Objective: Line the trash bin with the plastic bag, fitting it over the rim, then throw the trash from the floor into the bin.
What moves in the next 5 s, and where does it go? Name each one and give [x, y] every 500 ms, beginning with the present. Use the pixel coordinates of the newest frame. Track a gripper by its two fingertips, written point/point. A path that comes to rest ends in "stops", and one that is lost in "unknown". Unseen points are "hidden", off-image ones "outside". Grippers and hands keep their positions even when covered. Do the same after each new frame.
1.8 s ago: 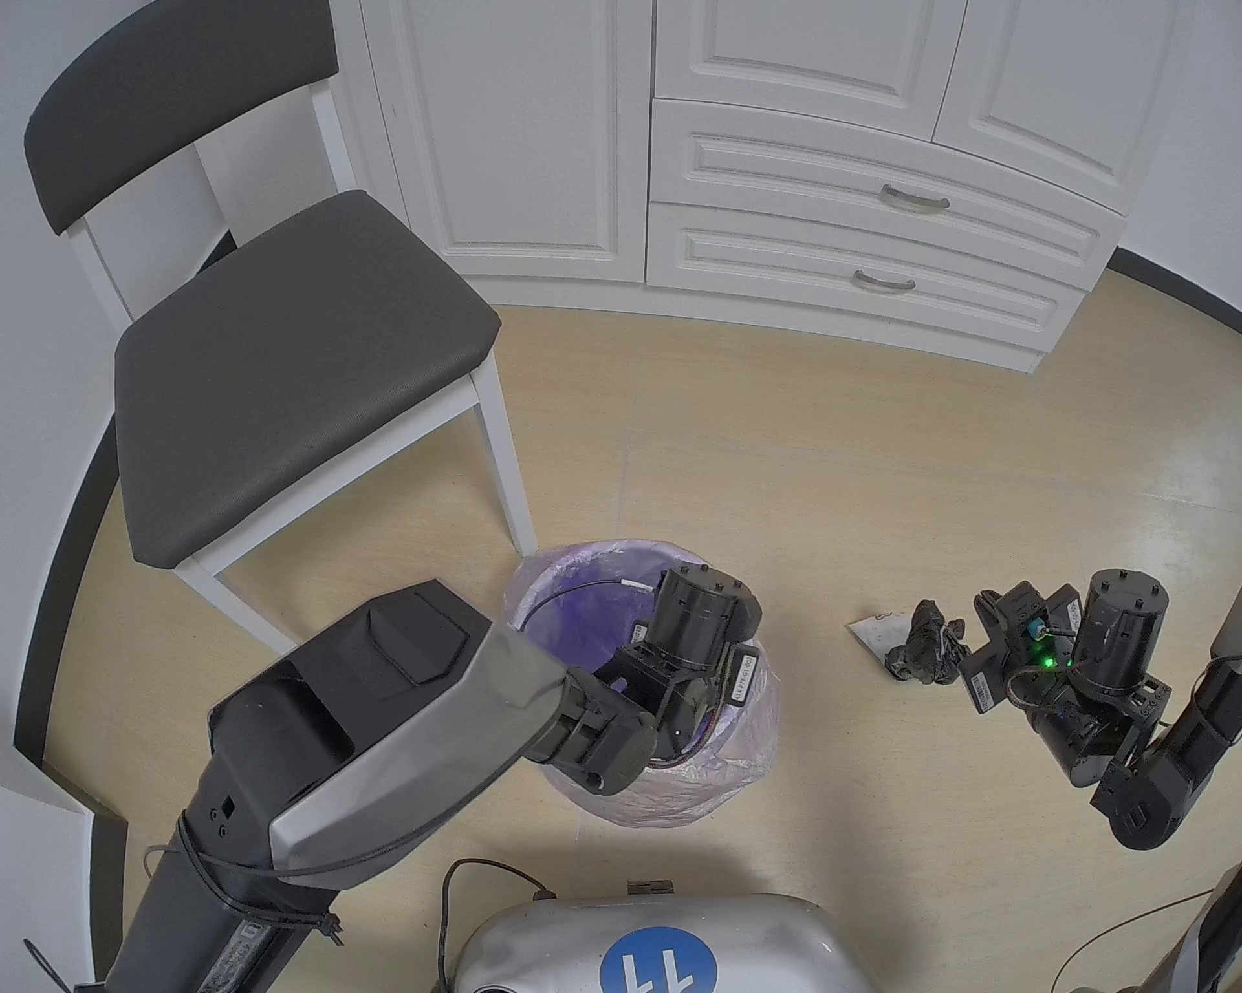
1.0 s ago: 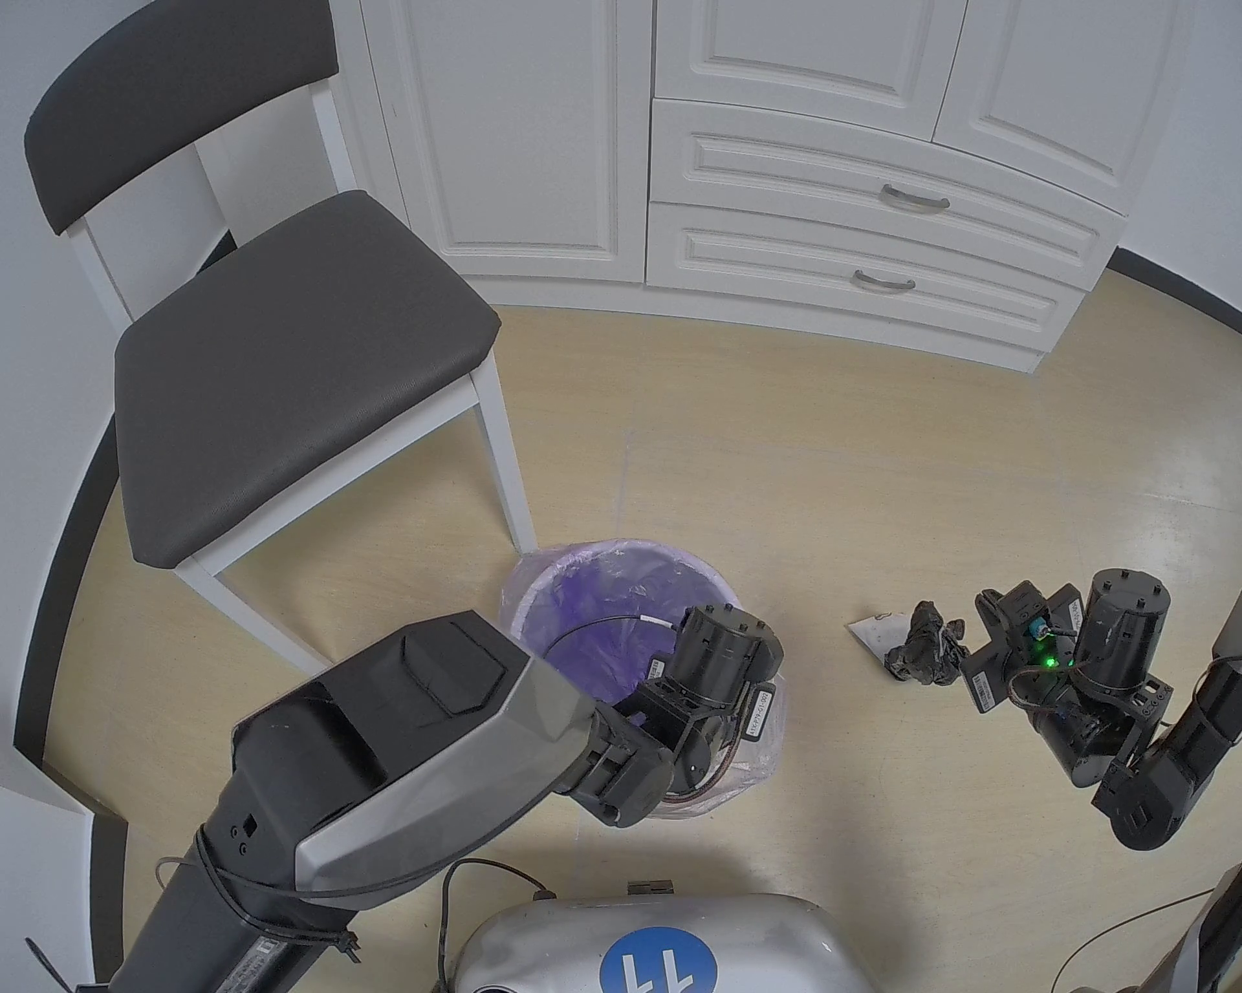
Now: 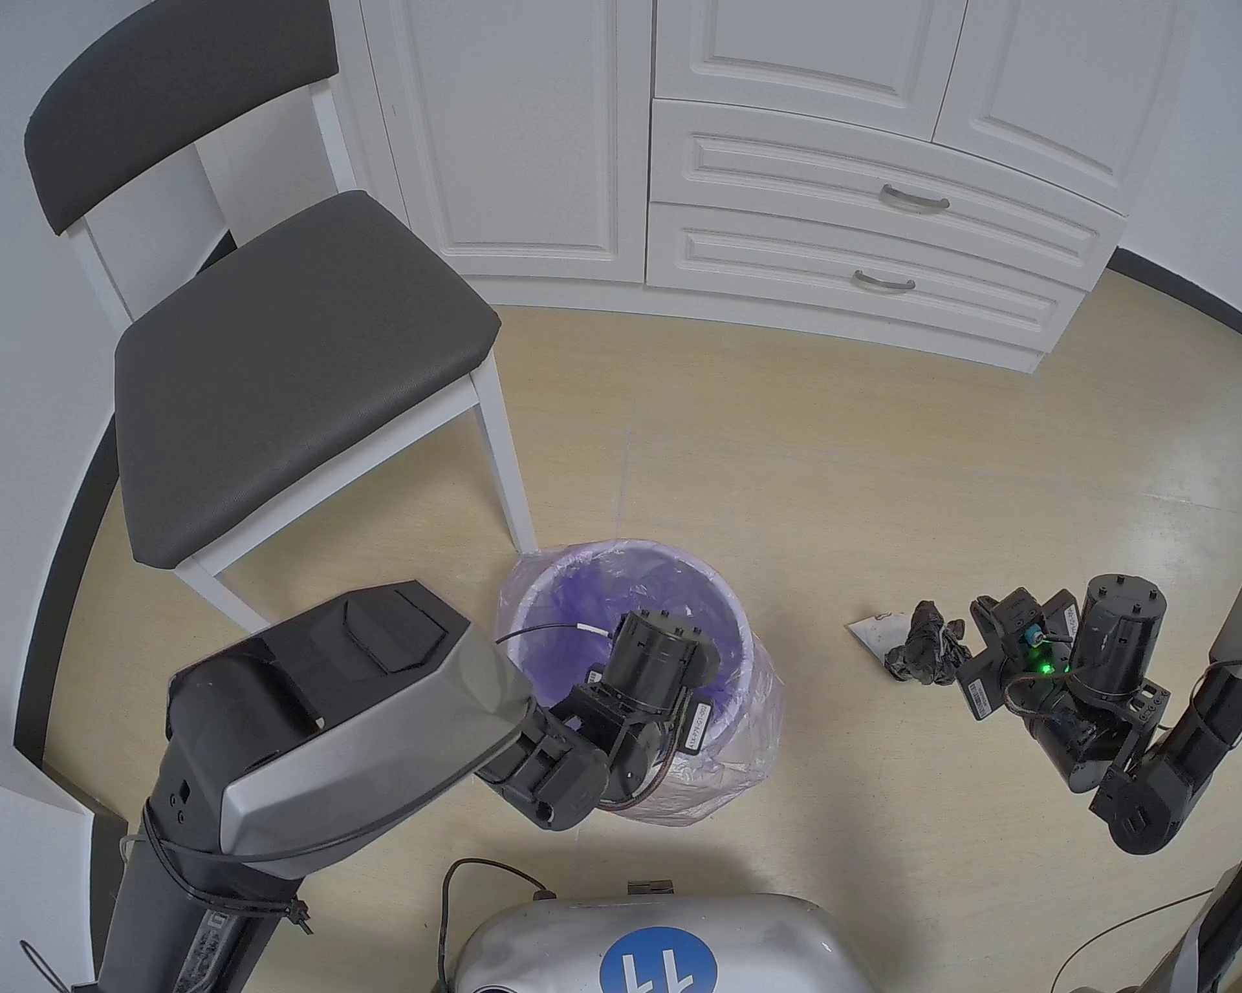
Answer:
robot's left gripper: [660, 684]/[665, 685] [642, 721]/[647, 723] [632, 732]/[638, 734] [595, 691]/[601, 693] [567, 717]/[572, 719] [567, 716]/[572, 717] [560, 644]/[573, 647] [487, 636]/[589, 657] [443, 652]/[559, 680] [371, 680]/[491, 716] [319, 715]/[431, 730]
robot's right gripper: [977, 607]/[982, 604] [977, 609]/[981, 605] [977, 608]/[981, 605] [976, 610]/[981, 607] [976, 610]/[980, 607] [976, 610]/[980, 606] [977, 607]/[981, 603] [976, 603]/[982, 598] [935, 631]/[1025, 565] [934, 706]/[1021, 653] [959, 688]/[1044, 661]

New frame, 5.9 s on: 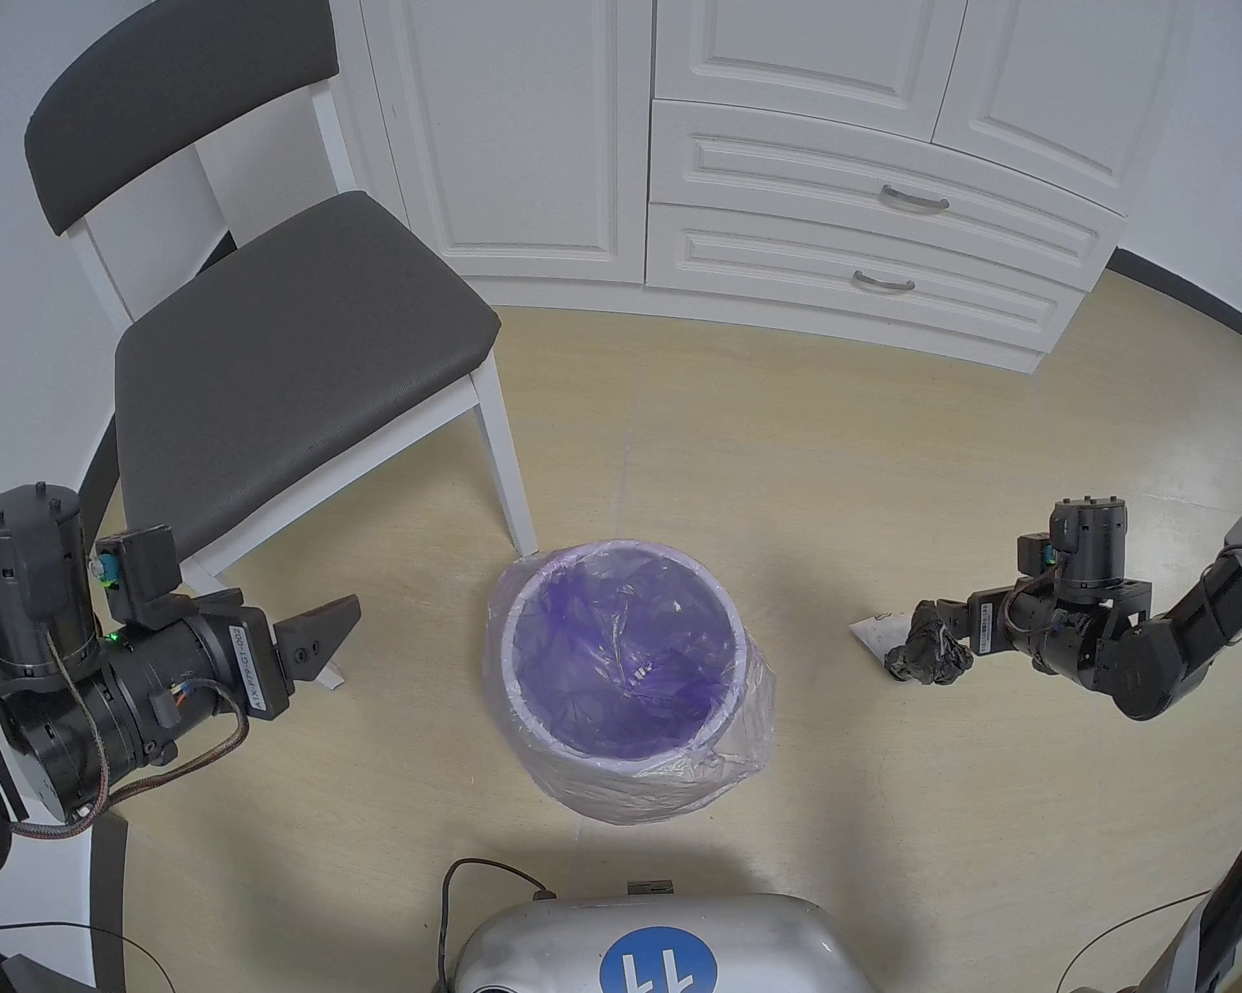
crumpled black plastic: [928, 646] [928, 646] [928, 646] [928, 646] [928, 646] [926, 646] [920, 648] [914, 650] [916, 635] [916, 606] [833, 613]
white paper packet: [891, 640] [891, 640] [891, 640] [891, 640] [891, 640] [891, 640] [884, 643] [877, 646] [875, 632] [862, 605] [757, 621]
robot's left gripper: [241, 598]/[353, 603] [229, 588]/[341, 603] [231, 591]/[343, 612] [235, 596]/[347, 618] [237, 593]/[349, 614] [239, 584]/[351, 602] [241, 589]/[353, 608] [242, 591]/[354, 610] [241, 590]/[353, 613] [231, 583]/[345, 611] [215, 573]/[327, 599]
robot's right gripper: [944, 605]/[1025, 590] [948, 585]/[1029, 560] [932, 593]/[1006, 569] [915, 632]/[984, 612] [902, 644]/[968, 632] [907, 648]/[959, 641] [931, 645]/[935, 645] [912, 654]/[916, 653] [913, 649]/[917, 649] [935, 587]/[940, 585] [865, 606]/[870, 601]

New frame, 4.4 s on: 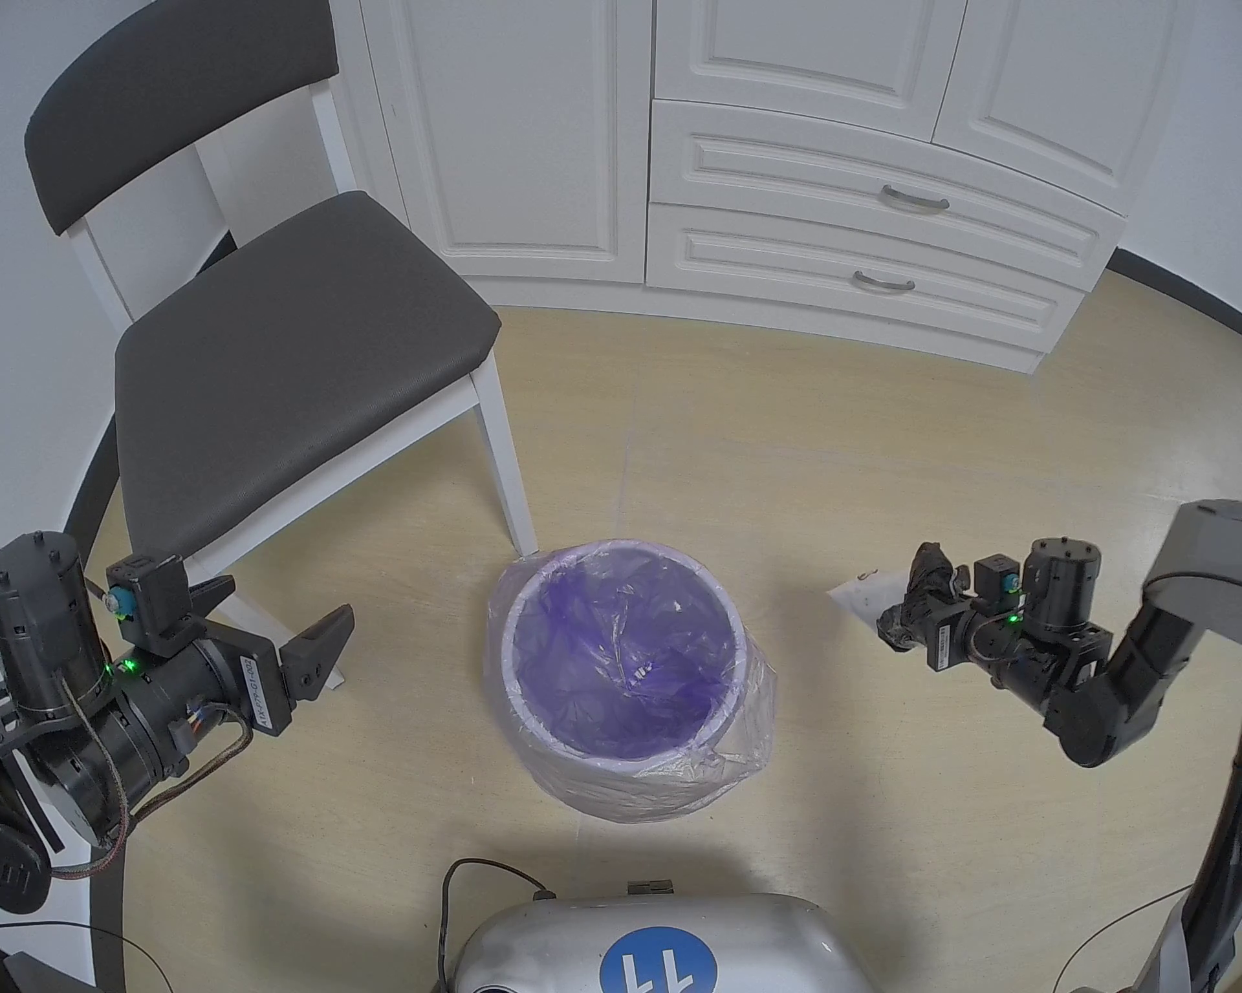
crumpled black plastic: [928, 603] [867, 617] [697, 597] [621, 652] [637, 648] [637, 661] [637, 656] [637, 648] [637, 673] [637, 697] [640, 703]
white paper packet: [879, 599] [794, 626] [609, 599] [555, 661] [590, 642] [598, 655] [602, 646] [605, 632] [607, 653] [609, 673] [611, 675]
robot's left gripper: [232, 585]/[346, 612] [219, 578]/[332, 604] [181, 530]/[293, 554] [142, 503]/[251, 519] [134, 498]/[242, 512] [131, 497]/[238, 511] [130, 496]/[238, 510] [131, 499]/[239, 513] stops
robot's right gripper: [932, 598]/[936, 596] [878, 609]/[883, 605] [707, 589]/[714, 587] [616, 632]/[623, 633] [637, 606]/[643, 608] [634, 631]/[640, 633] [644, 574]/[649, 577] [628, 616]/[634, 618] [627, 685]/[633, 687] stops

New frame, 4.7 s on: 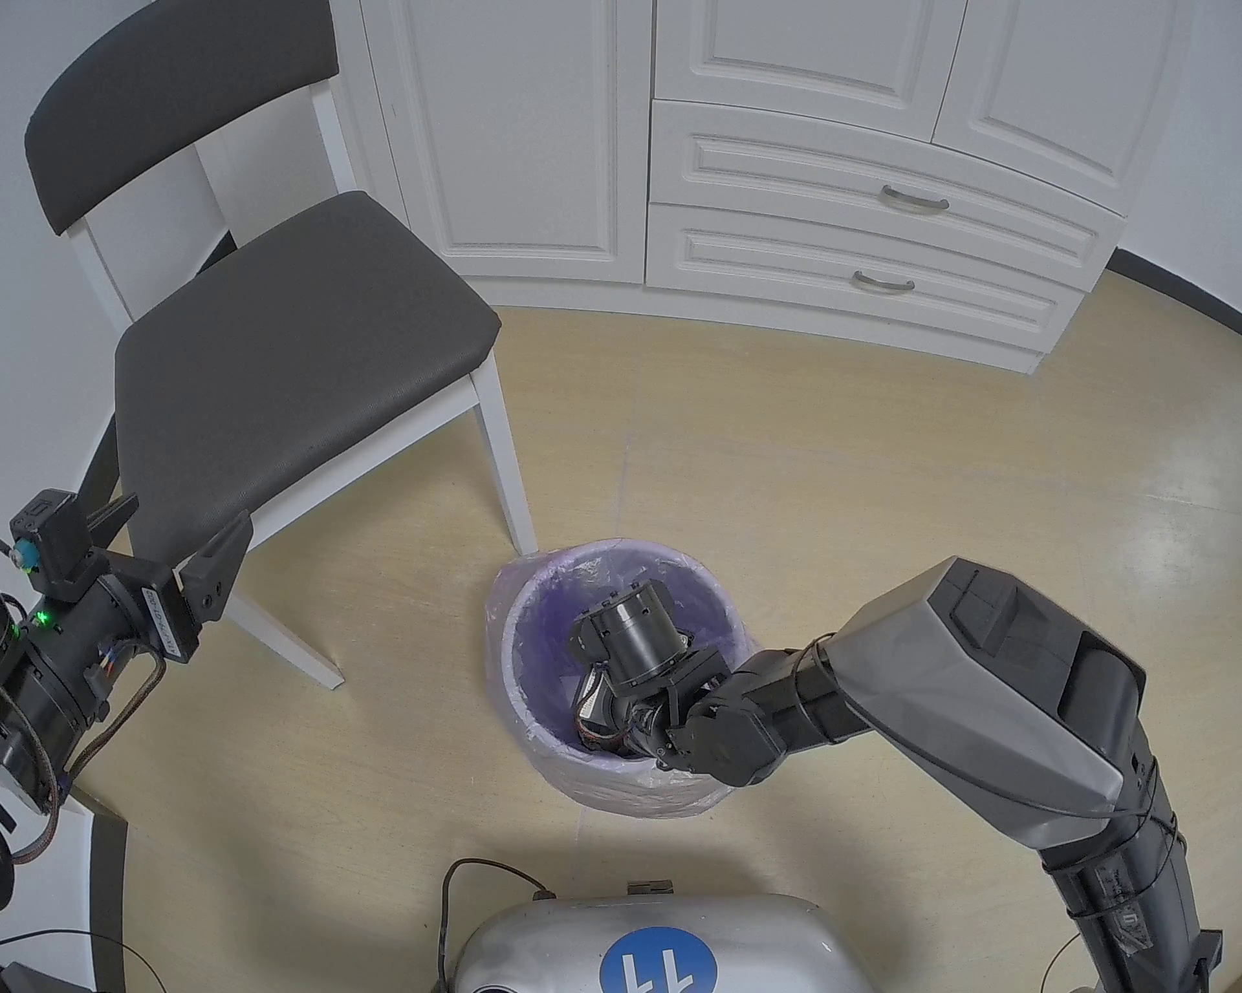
robot's left gripper: [135, 502]/[243, 519] [135, 503]/[243, 522] [134, 502]/[242, 521] [133, 501]/[242, 519] [135, 504]/[244, 523] [150, 520]/[260, 542] [190, 556]/[303, 590] [155, 502]/[264, 511] [69, 430]/[156, 394] [26, 438]/[105, 396] outside/[17, 449]
robot's right gripper: [616, 691]/[621, 693] [625, 674]/[630, 676] [616, 657]/[621, 659] [569, 626]/[658, 660] [570, 595]/[663, 632] [591, 613]/[702, 623] [745, 620]/[853, 572] [976, 477]/[1069, 461] [1088, 429]/[1162, 459] [1225, 396]/outside outside

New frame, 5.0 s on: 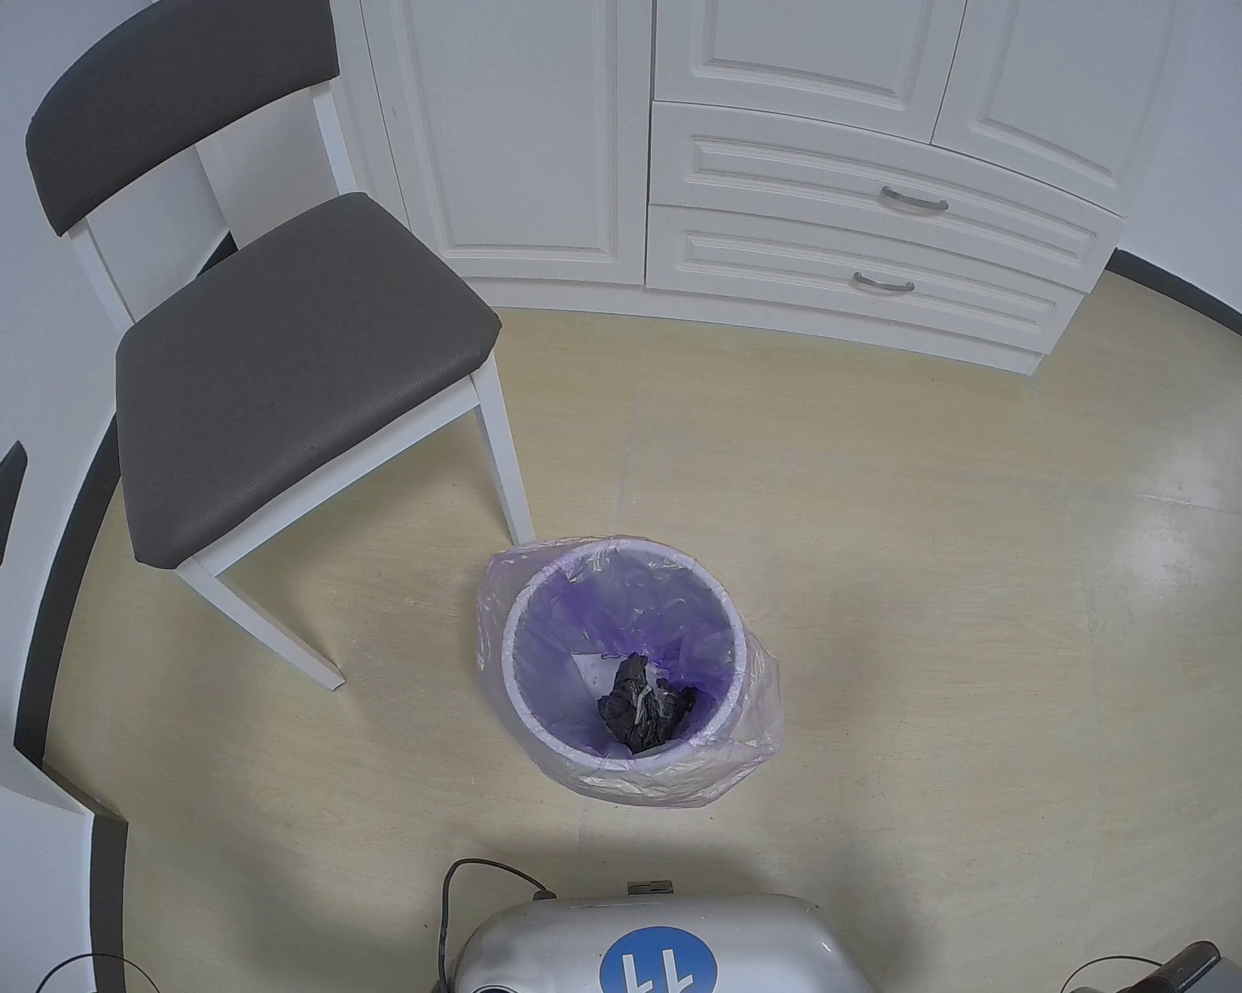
robot's left gripper: outside/[17, 449] outside outside outside outside outside/[44, 799] [25, 822]/[95, 839] [42, 830]/[119, 857] [42, 829]/[118, 857] [39, 827]/[115, 854] [53, 831]/[141, 875]
robot's right gripper: outside outside outside outside outside outside outside outside outside [1187, 814]/outside [1153, 848]/[1223, 800]

